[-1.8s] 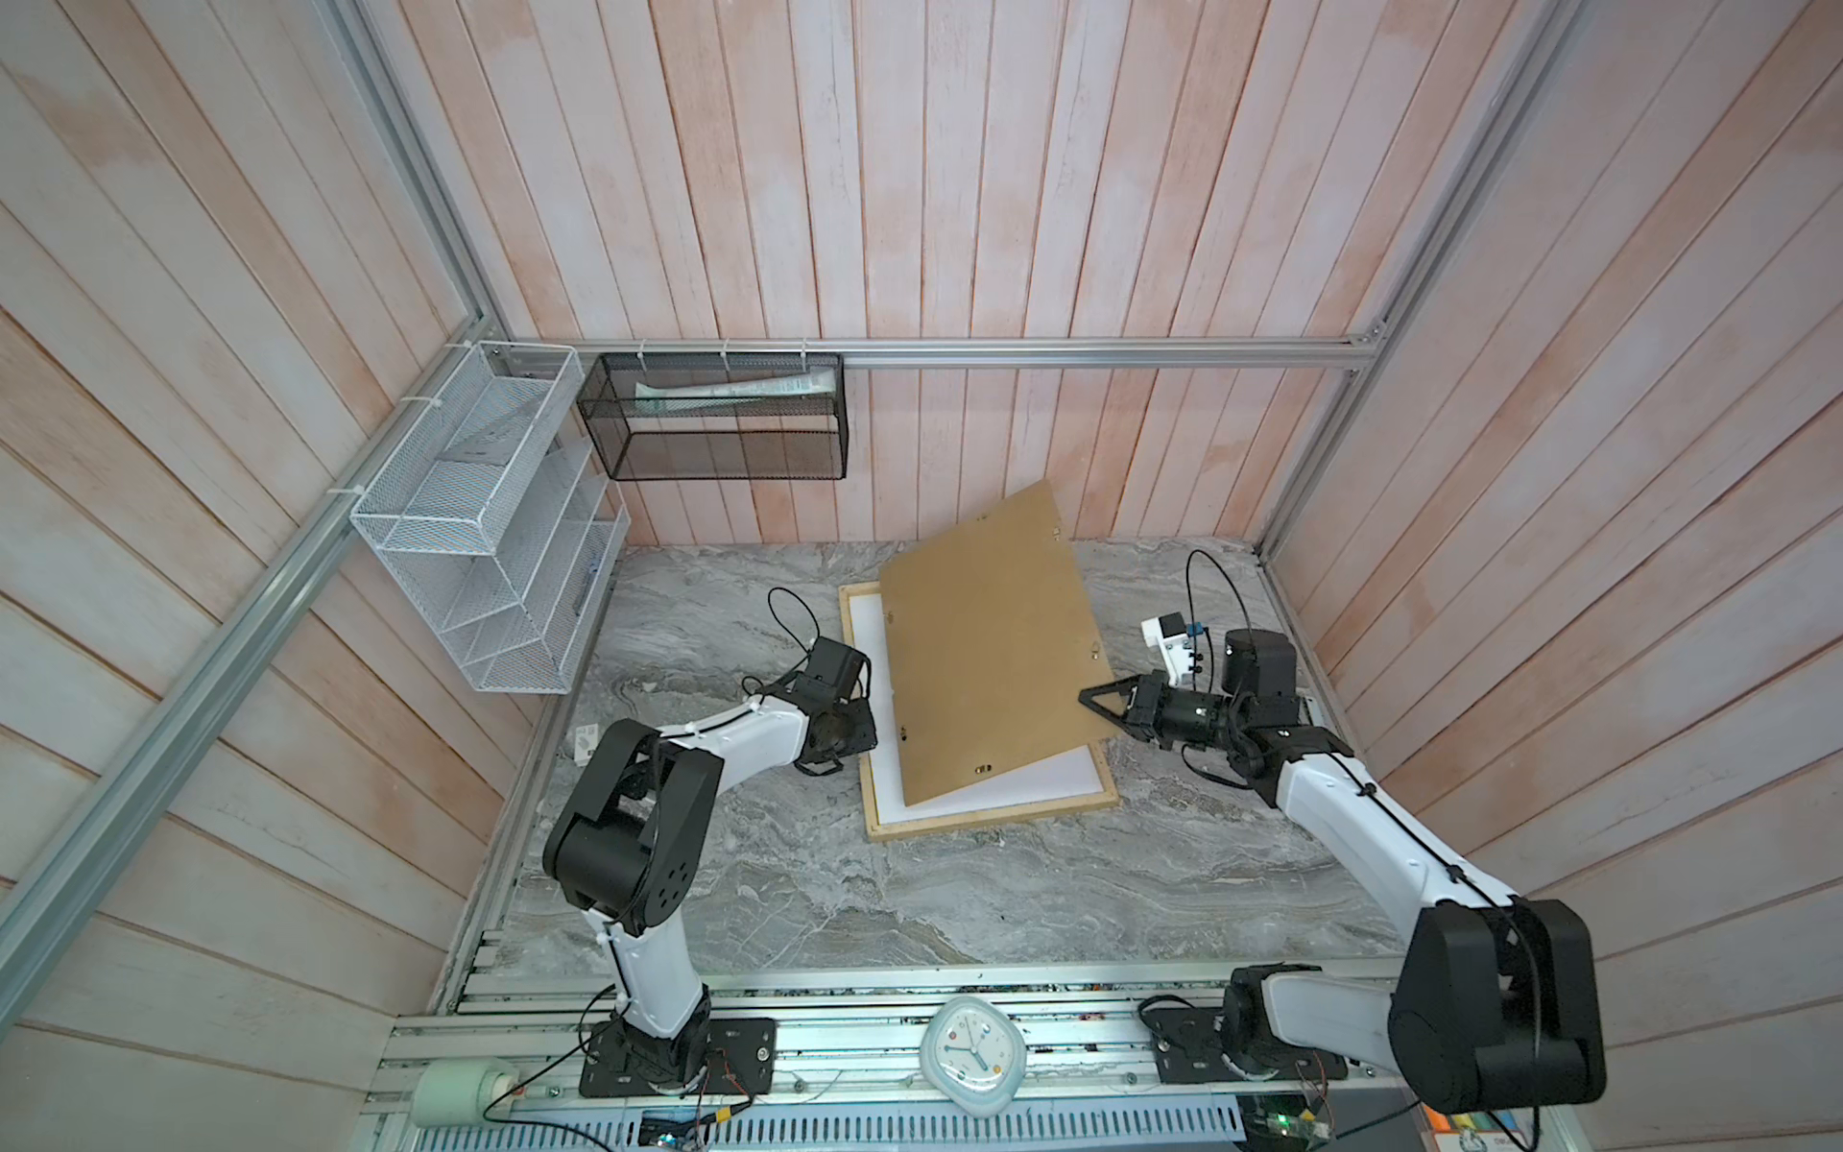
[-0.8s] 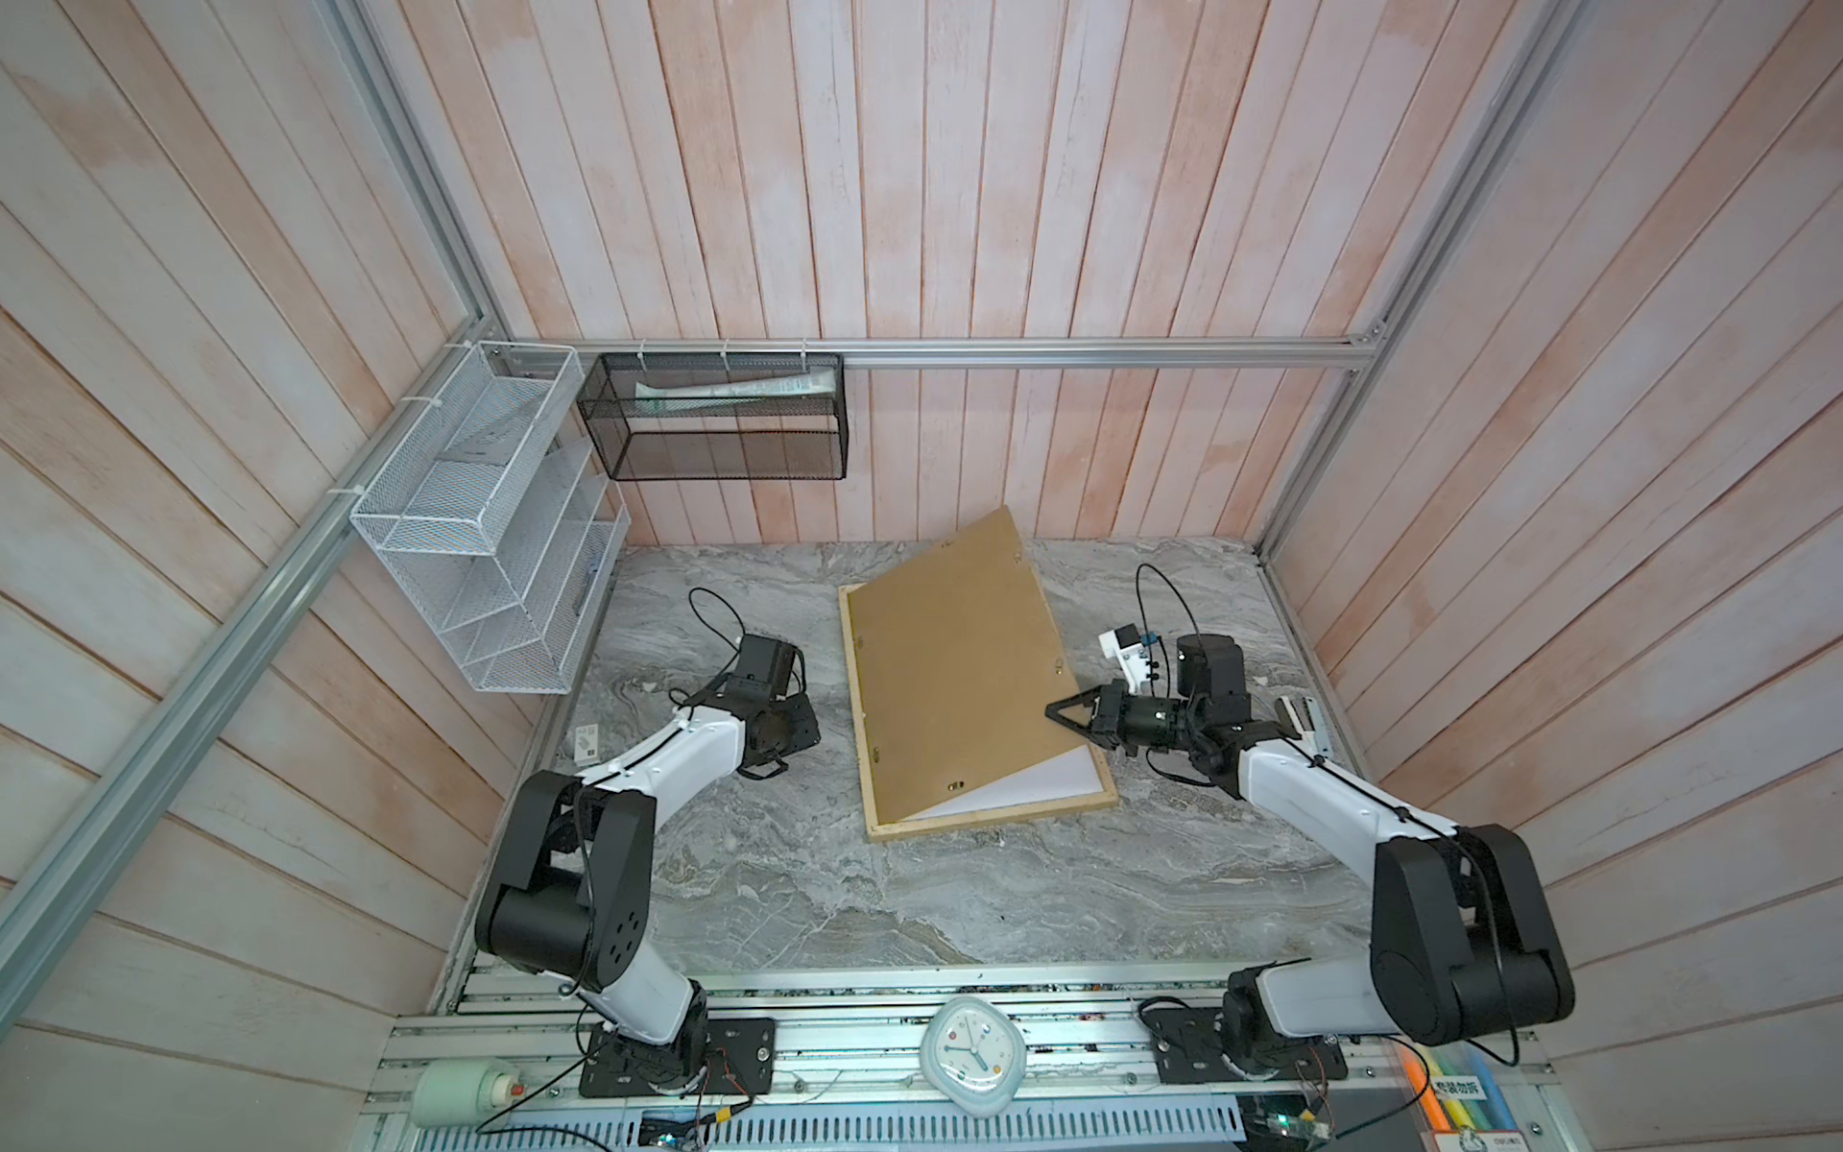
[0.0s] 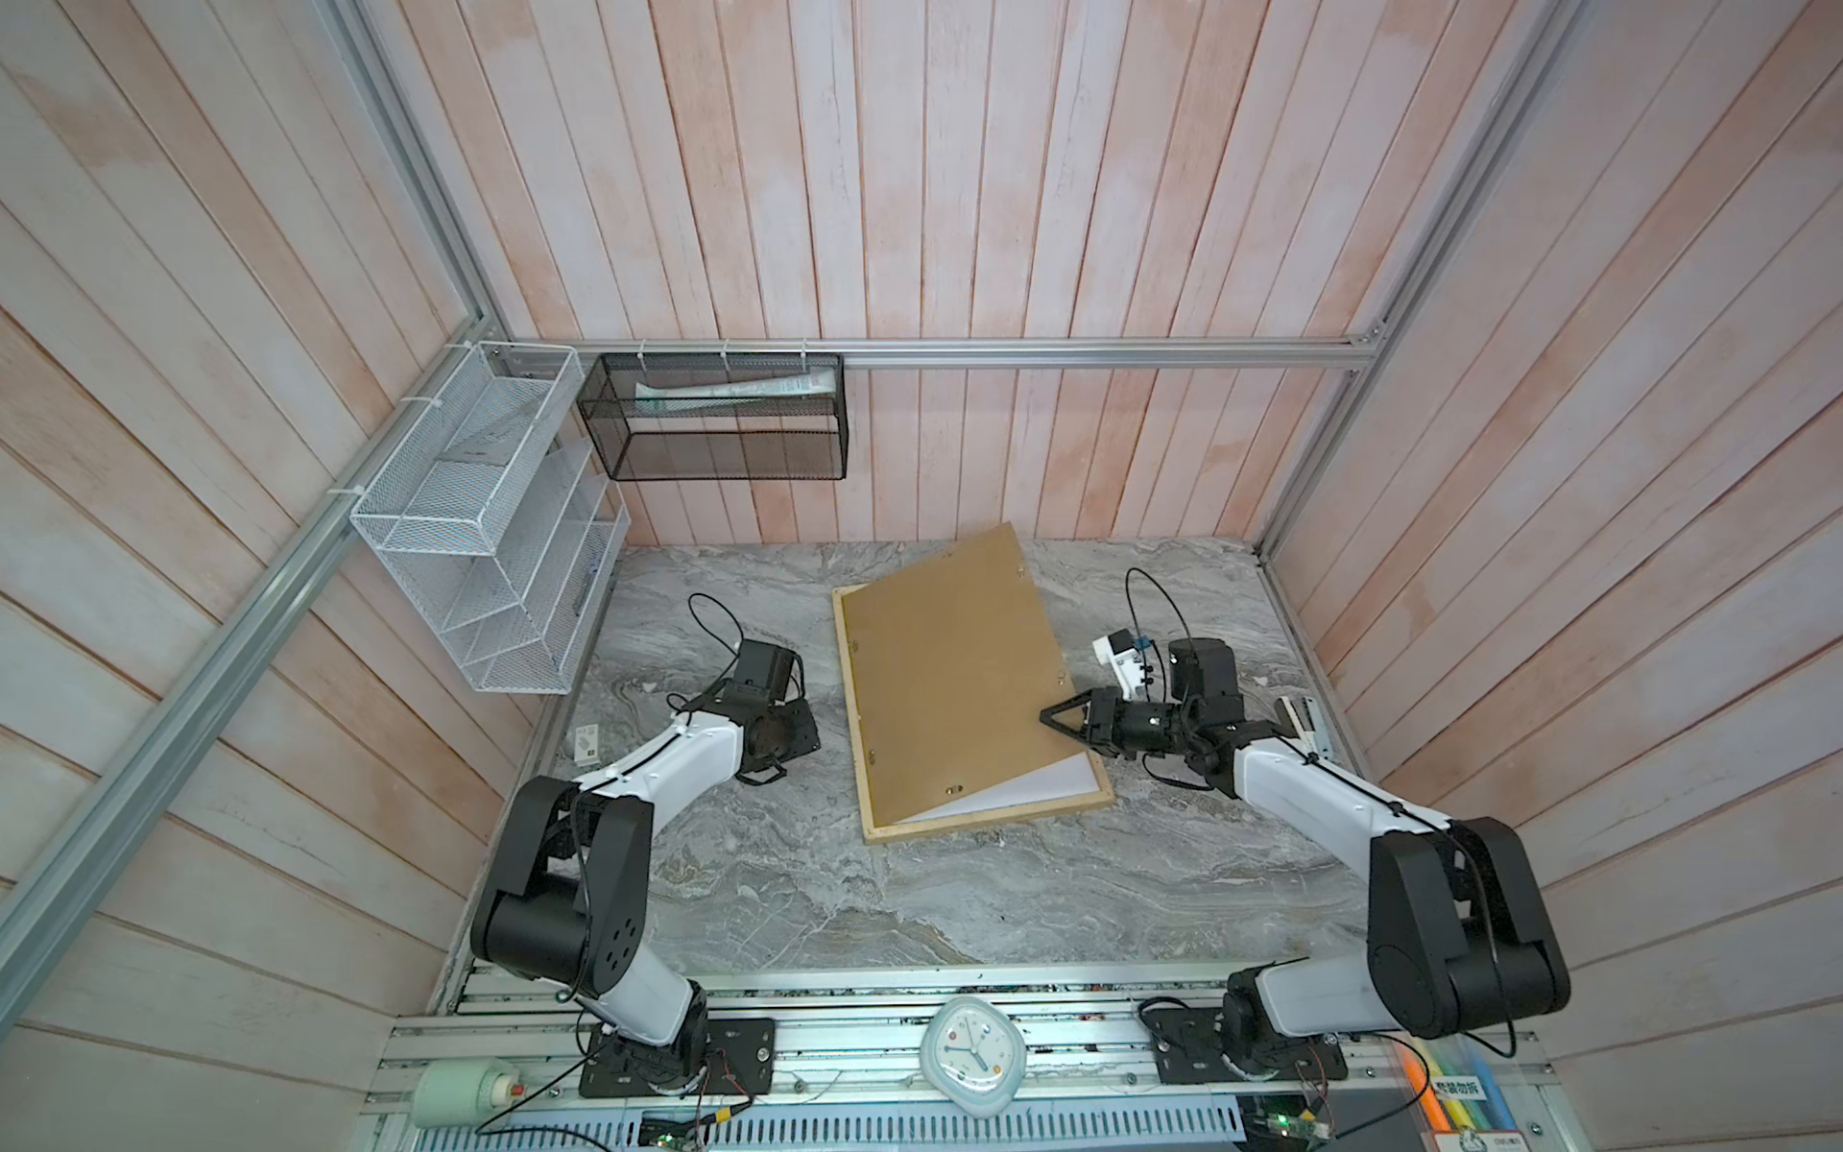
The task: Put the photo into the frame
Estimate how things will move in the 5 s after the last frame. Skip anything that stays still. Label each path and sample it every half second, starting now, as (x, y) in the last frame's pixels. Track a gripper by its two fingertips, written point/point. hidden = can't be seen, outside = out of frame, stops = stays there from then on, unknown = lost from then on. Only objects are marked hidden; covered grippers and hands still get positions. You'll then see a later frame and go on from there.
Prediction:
brown backing board: (953, 677) (957, 685) (959, 694) (959, 694) (959, 694) (959, 694) (967, 707) (978, 722) (983, 734) stops
wooden picture frame: (959, 694) (959, 694) (959, 694) (959, 694) (959, 694) (959, 694) (967, 707) (978, 722) (983, 734) stops
robot's left gripper: (781, 744)/(811, 733) (782, 746)/(812, 735) (784, 746)/(815, 735) (800, 731)/(831, 719) (837, 710)/(865, 703) (850, 717)/(865, 713) (870, 724)/(879, 722) (869, 738)/(878, 737) stops
robot's right gripper: (1042, 715)/(1051, 721) (1058, 716)/(1079, 726) (1080, 713)/(1107, 721) (1081, 720)/(1105, 727) (1077, 725)/(1095, 731) (1072, 733)/(1089, 739) (1048, 735)/(1064, 741) (956, 691)/(971, 697) (897, 682)/(911, 691) (882, 669)/(896, 679) (873, 667)/(887, 679)

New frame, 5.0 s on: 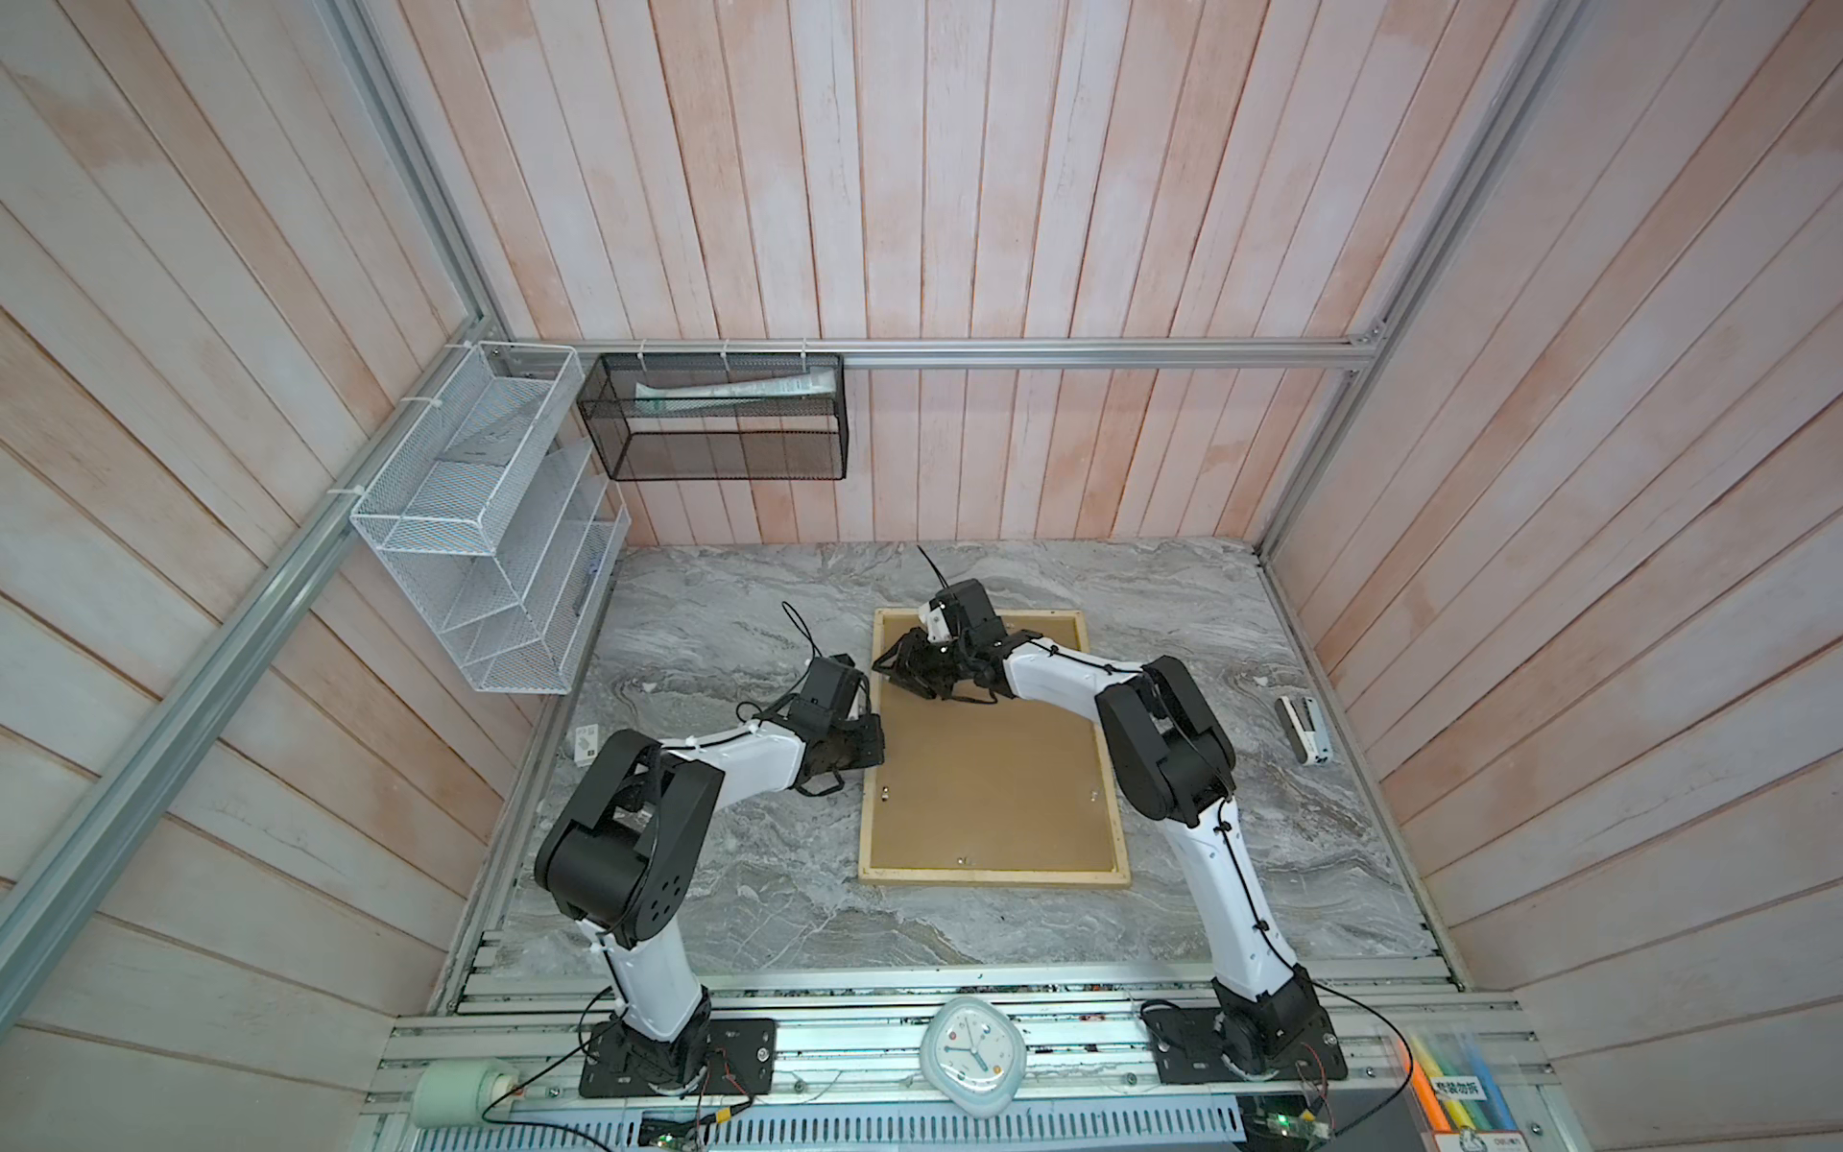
brown backing board: (985, 740) (985, 740) (985, 740) (990, 744) (996, 749) (996, 749) (996, 749) (996, 739) (994, 700) stops
wooden picture frame: (985, 740) (985, 740) (985, 740) (990, 744) (996, 749) (996, 749) (996, 749) (996, 739) (994, 700) stops
robot's left gripper: (871, 746)/(880, 745) (871, 746)/(880, 745) (872, 746)/(880, 745) (878, 752)/(887, 751) (880, 753)/(888, 752) (879, 754)/(888, 753) (878, 754)/(887, 753) (876, 752)/(885, 750) (882, 717)/(890, 714) (873, 709)/(895, 701) (853, 776)/(876, 768)
robot's right gripper: (873, 667)/(887, 679) (872, 662)/(886, 676) (872, 657)/(883, 673) (882, 662)/(897, 675) (878, 652)/(893, 662) (875, 660)/(890, 669) (892, 662)/(907, 671) (982, 643)/(996, 653) (992, 660)/(1007, 671) (989, 662)/(1004, 672) (945, 713)/(960, 722)

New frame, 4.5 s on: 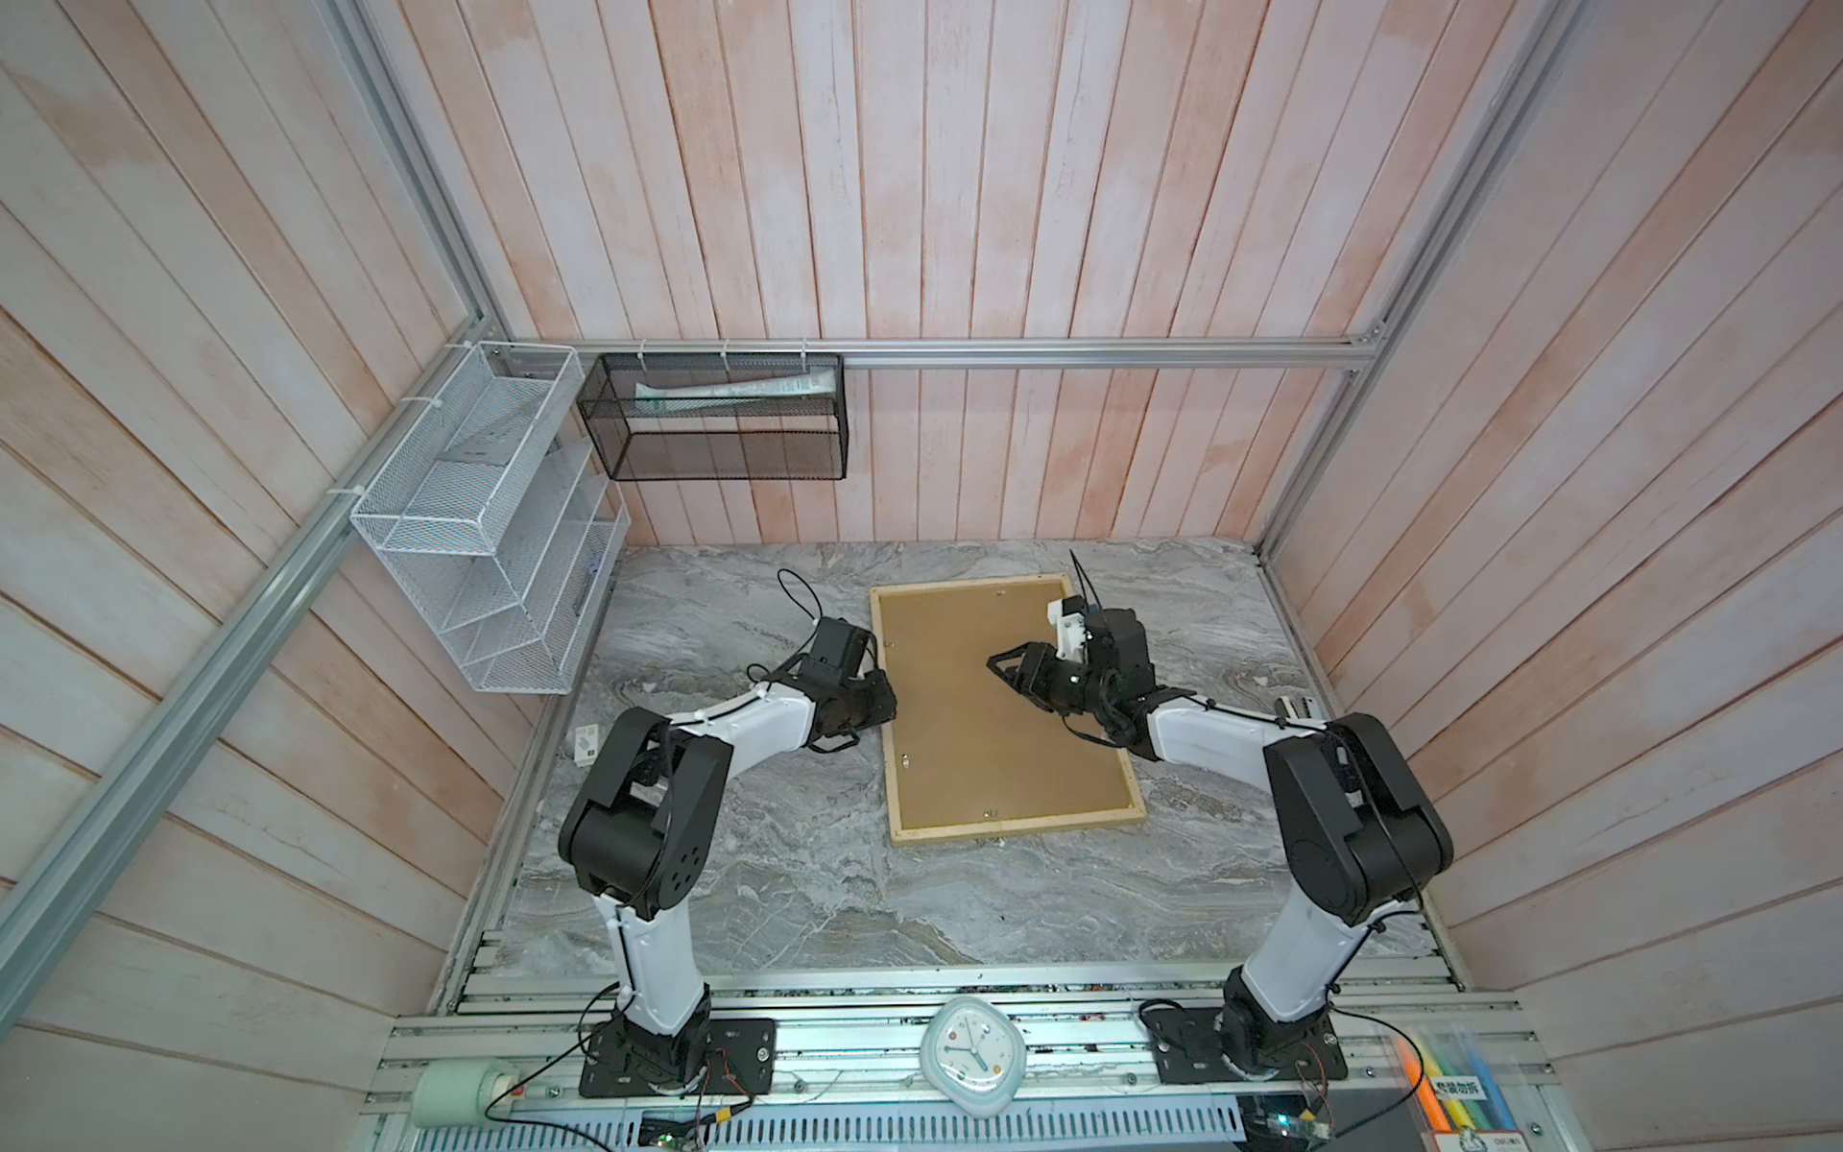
robot's left gripper: (873, 709)/(895, 701) (853, 776)/(876, 768) (875, 788)/(893, 782) (884, 787)/(899, 783) stops
robot's right gripper: (989, 662)/(1004, 672) (945, 713)/(960, 722) (913, 757)/(928, 765) (905, 765)/(920, 772) (898, 761)/(911, 768) (883, 758)/(895, 767) stops

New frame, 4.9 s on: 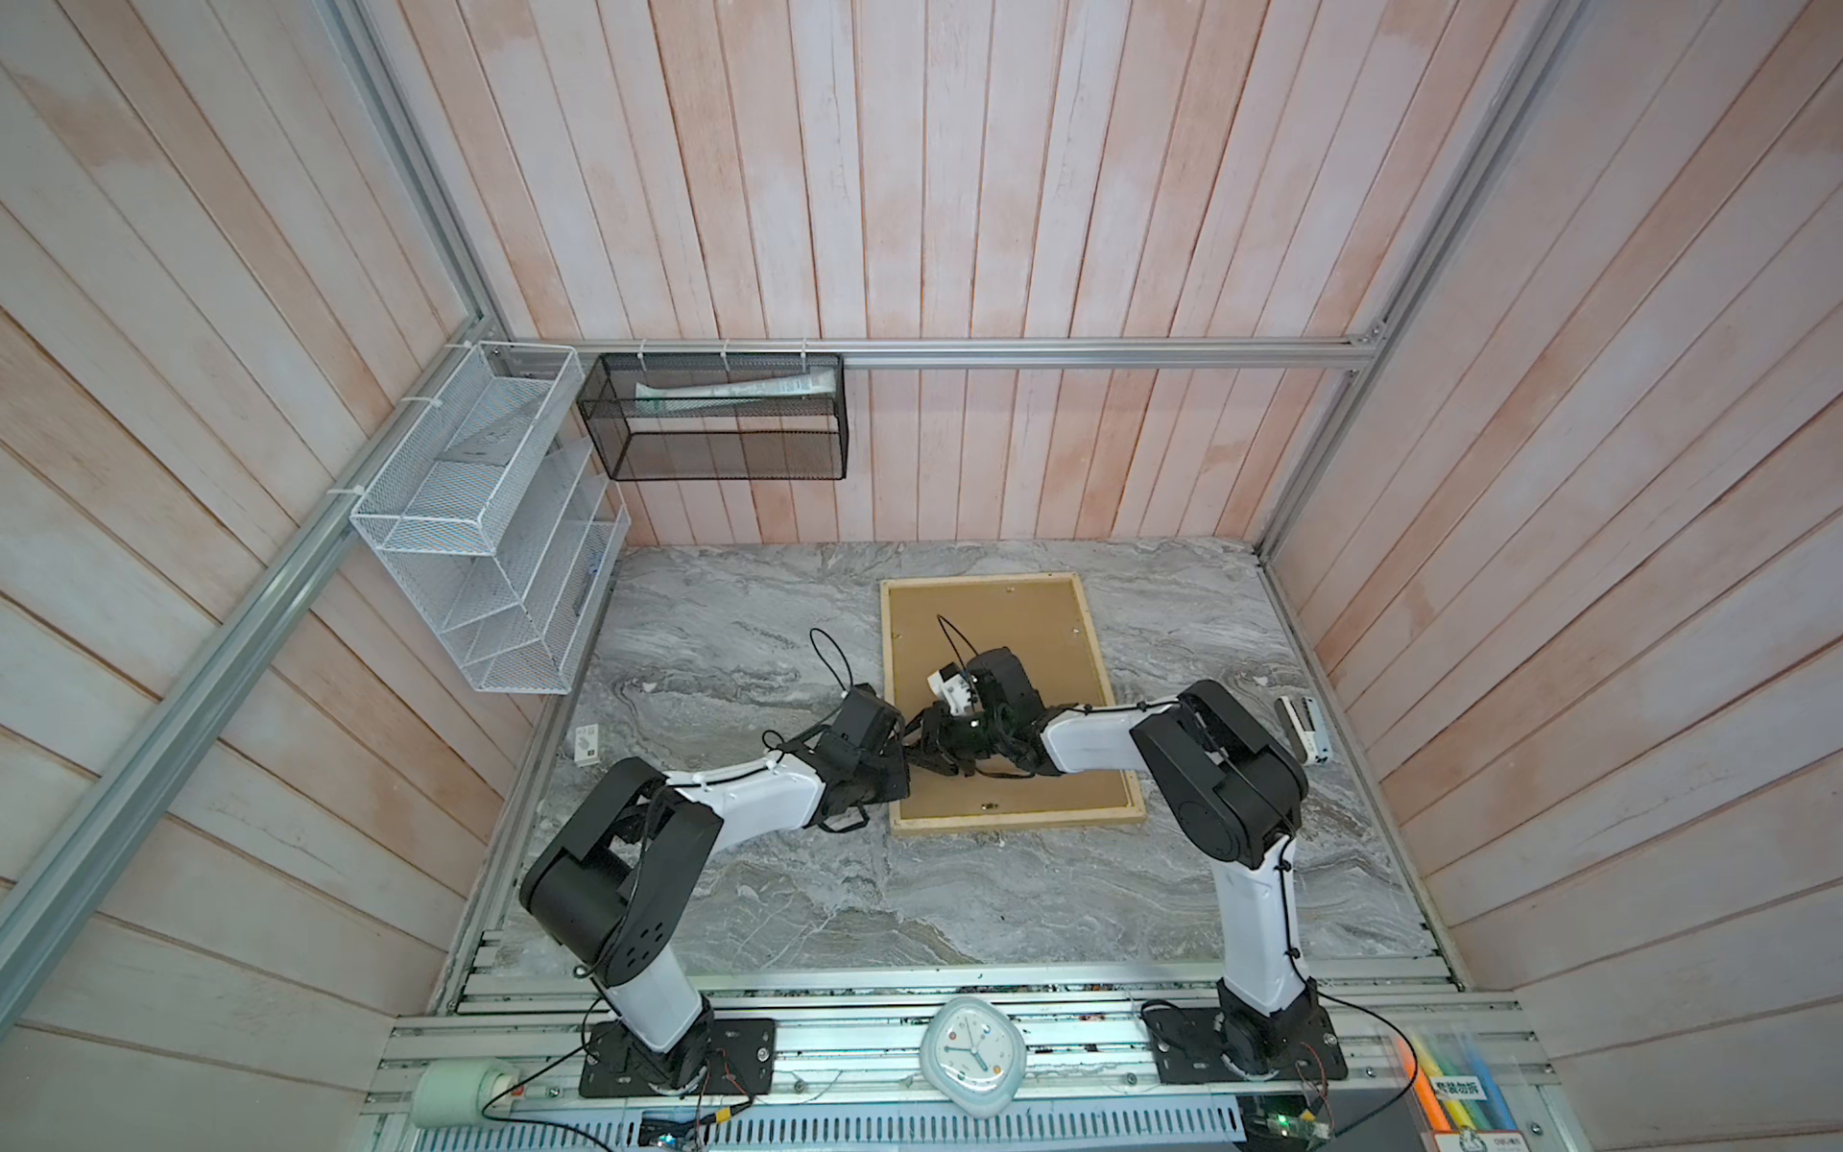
brown backing board: (996, 694) (996, 692) (993, 691) (989, 690) (988, 688) (988, 688) (979, 686) (926, 683) (913, 683) (918, 683) (955, 683)
wooden picture frame: (996, 694) (996, 692) (993, 691) (989, 690) (988, 688) (988, 688) (979, 686) (926, 683) (913, 683) (918, 683) (955, 683)
robot's left gripper: (892, 778)/(901, 777) (892, 778)/(901, 777) (886, 771)/(895, 770) (873, 755)/(892, 754) (854, 760)/(883, 752) (863, 800)/(893, 789) (870, 790)/(903, 781) (860, 786)/(895, 779) (851, 803)/(888, 794) (852, 808)/(883, 800) (857, 779)/(873, 775)
robot's right gripper: (888, 746)/(900, 755) (889, 745)/(900, 755) (885, 739)/(898, 747) (995, 664)/(1015, 672) (1083, 665)/(1109, 670) (1095, 693)/(1109, 695) (1090, 696)/(1096, 698) (1025, 726)/(1029, 728) (1013, 691)/(1035, 700) (1045, 668)/(1066, 675) (1073, 669)/(1094, 677)

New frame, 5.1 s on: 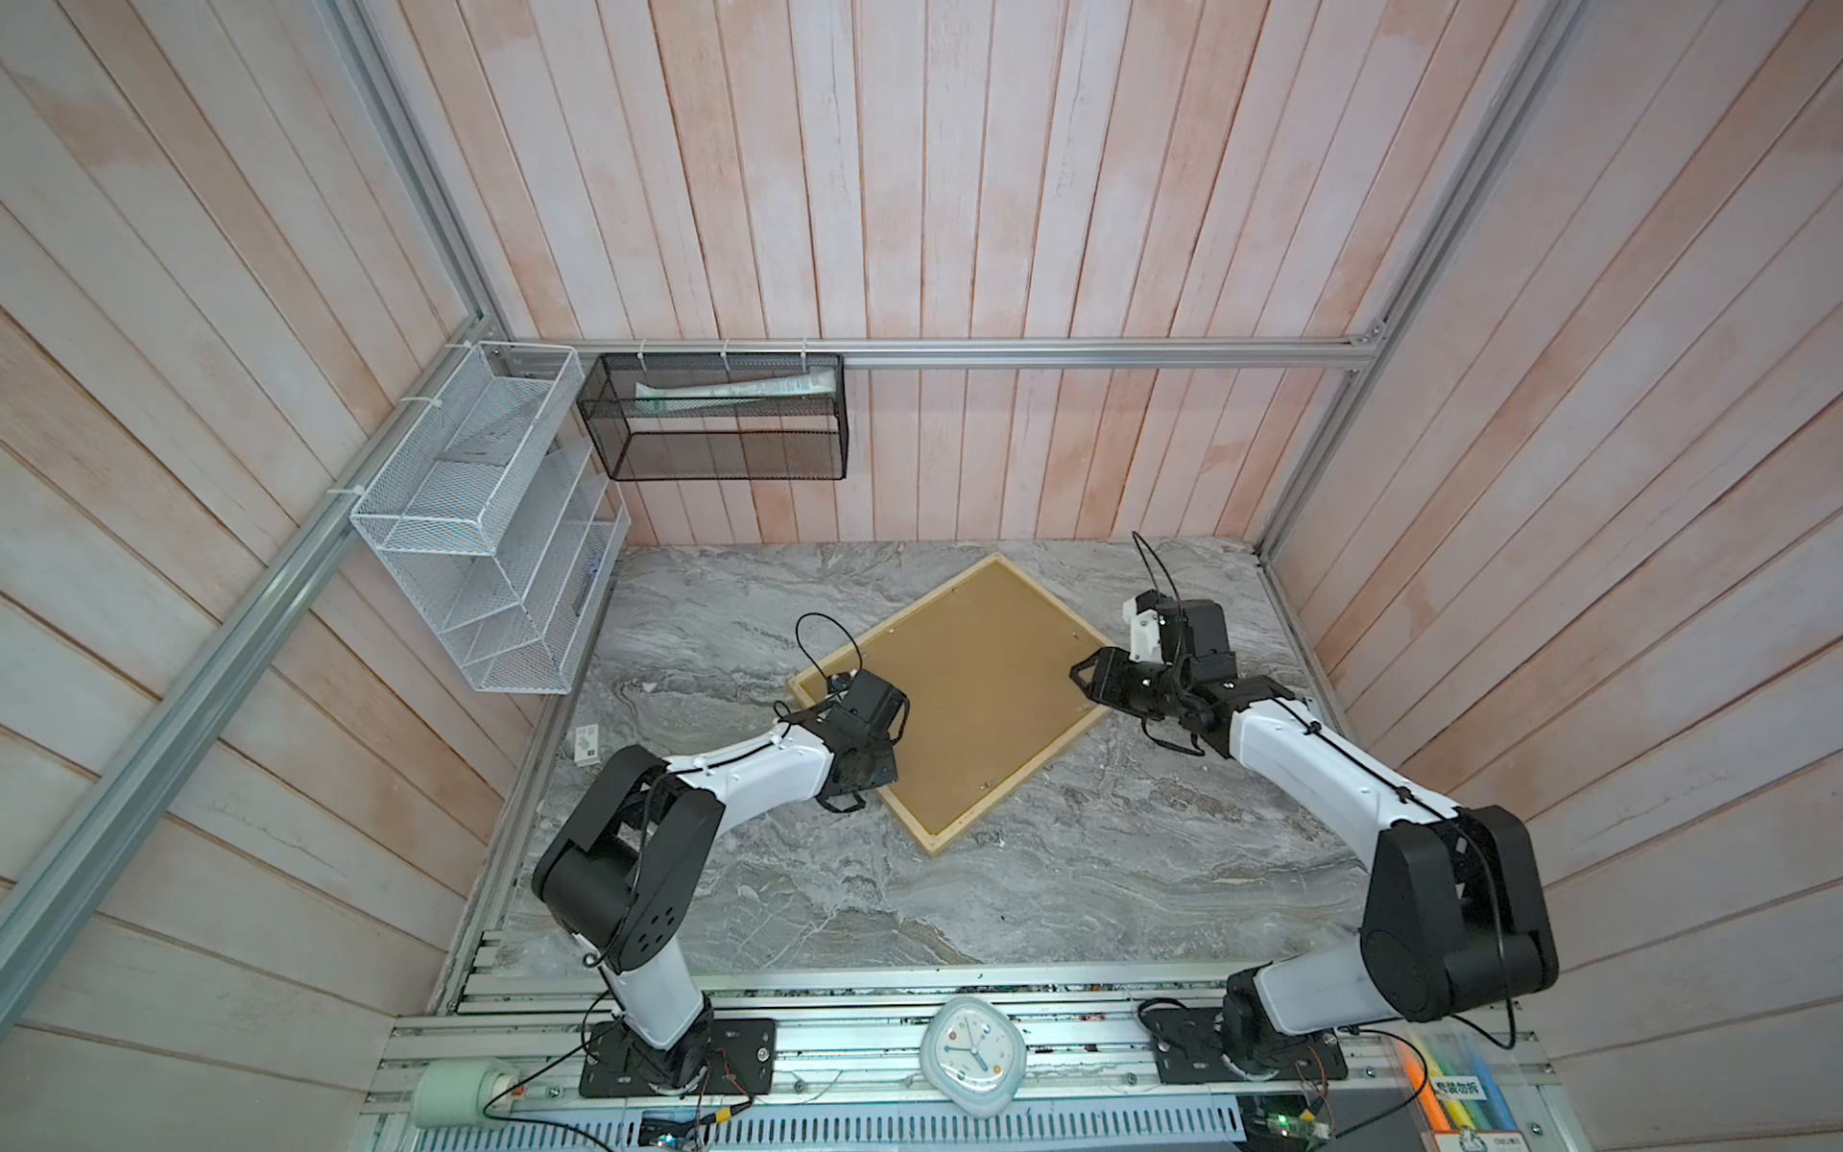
brown backing board: (965, 683) (1001, 699) (1008, 705) (1008, 706) (1008, 707) (1008, 711) (1008, 711) (1008, 711) (1008, 711) (1011, 706) (1022, 688)
wooden picture frame: (965, 683) (1001, 699) (1008, 705) (1008, 706) (1008, 707) (1008, 711) (1008, 711) (1008, 711) (1008, 711) (1011, 706) (1022, 688)
robot's left gripper: (858, 771)/(872, 768) (868, 742)/(878, 741) (852, 718)/(871, 719) (852, 742)/(870, 741) (859, 749)/(869, 747) (857, 753)/(867, 752) (858, 753)/(867, 753) (859, 754)/(867, 753) (858, 753)/(866, 752) (862, 744)/(870, 743) (868, 711)/(882, 710)
robot's right gripper: (1073, 671)/(1094, 680) (1069, 683)/(1088, 691) (1056, 686)/(1073, 694) (978, 699)/(991, 705) (910, 680)/(921, 686) (874, 687)/(886, 694) (857, 688)/(868, 697) (856, 685)/(866, 695) (870, 687)/(880, 694) (958, 645)/(968, 653) (984, 662)/(994, 670)

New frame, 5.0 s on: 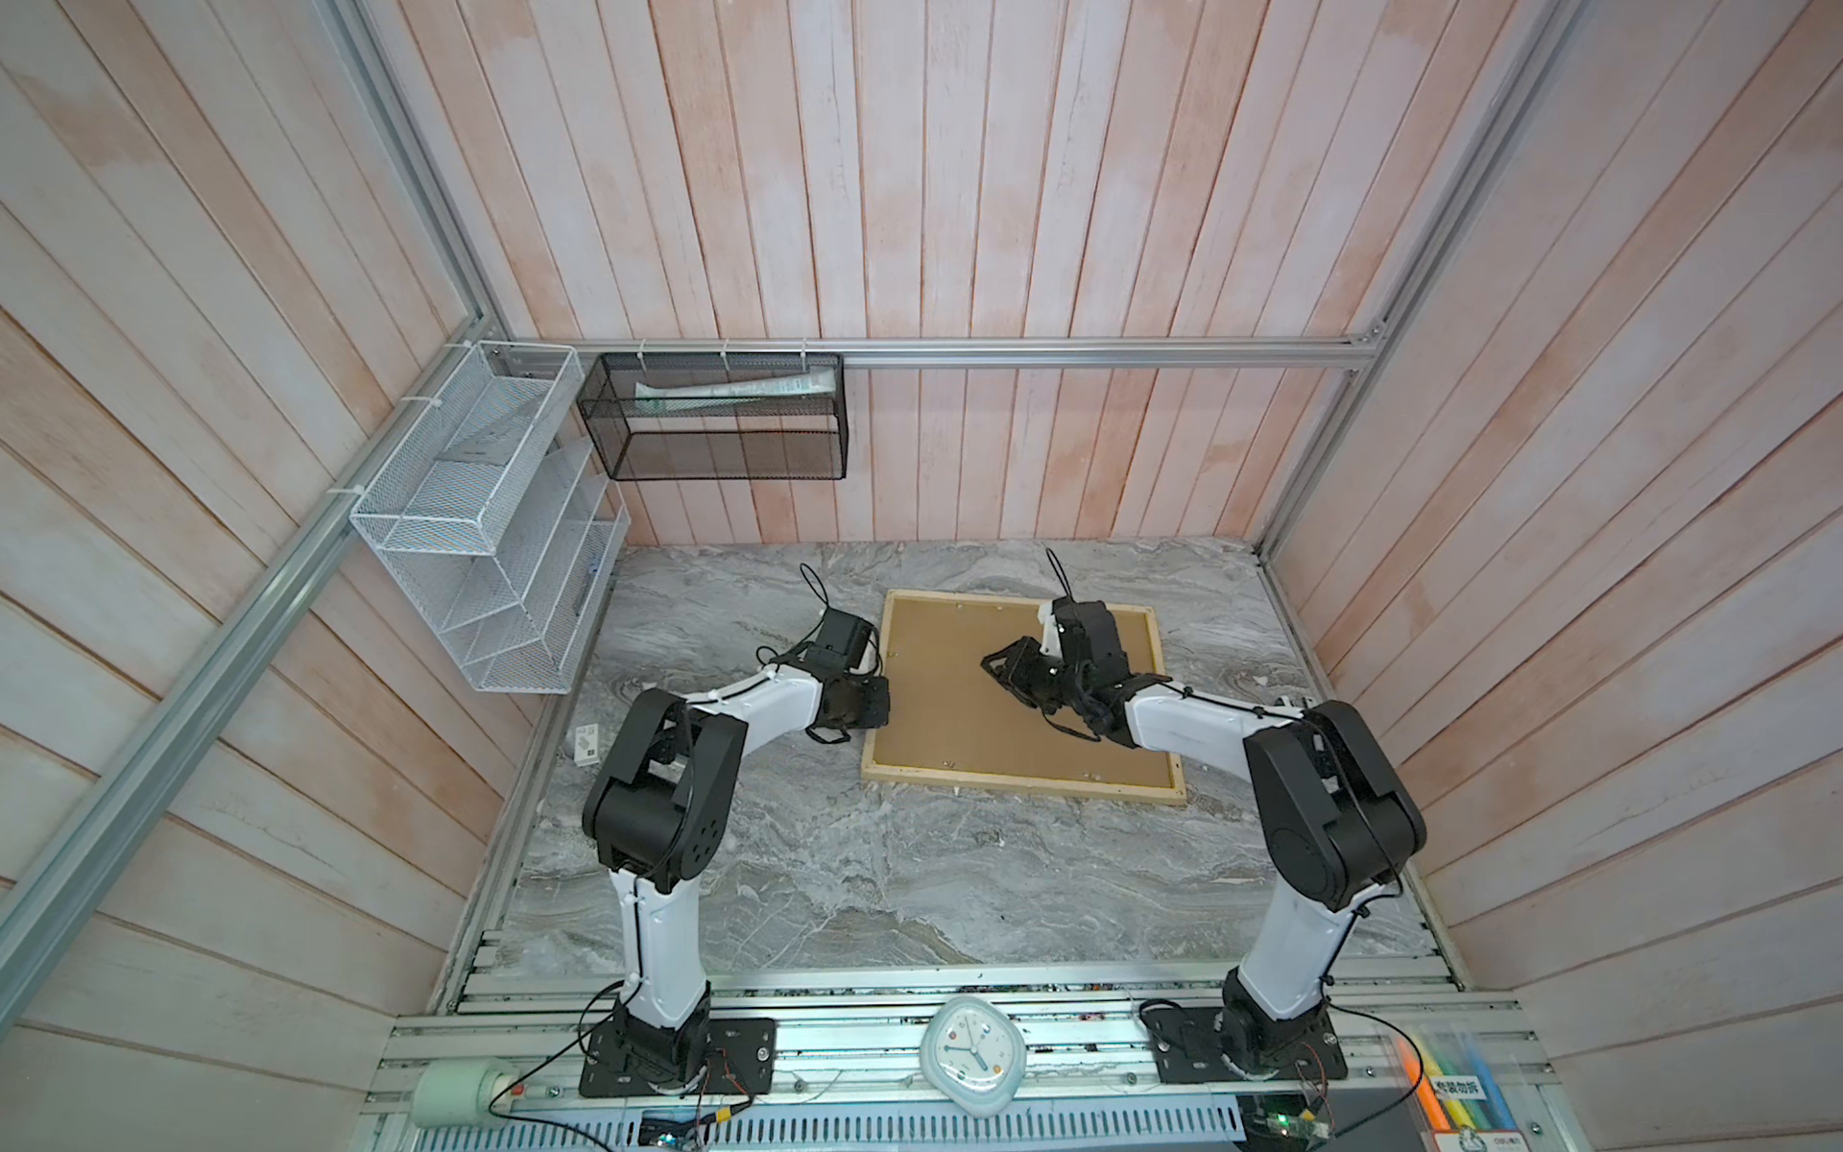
brown backing board: (1022, 688) (1022, 688) (1022, 688) (1022, 688) (1022, 688) (1000, 689) stops
wooden picture frame: (1022, 688) (1022, 688) (1022, 688) (1022, 688) (1022, 688) (1000, 689) stops
robot's left gripper: (868, 711)/(882, 710) (839, 699)/(869, 693) (817, 745)/(847, 733) (822, 746)/(852, 734) (824, 740)/(855, 728) (823, 744)/(855, 733) (823, 762)/(855, 751) (828, 762)/(860, 750) (832, 749)/(854, 740) (837, 719)/(853, 713) (837, 733)/(867, 721)
robot's right gripper: (984, 662)/(994, 670) (1063, 653)/(1075, 661) (1144, 682)/(1159, 690) (1157, 705)/(1174, 711) (1156, 707)/(1172, 714) (1135, 724)/(1147, 731) (1111, 732)/(1121, 738) (1109, 710)/(1121, 715) (1048, 744)/(1061, 746) (1032, 763)/(1046, 764) (1016, 794)/(1030, 794)

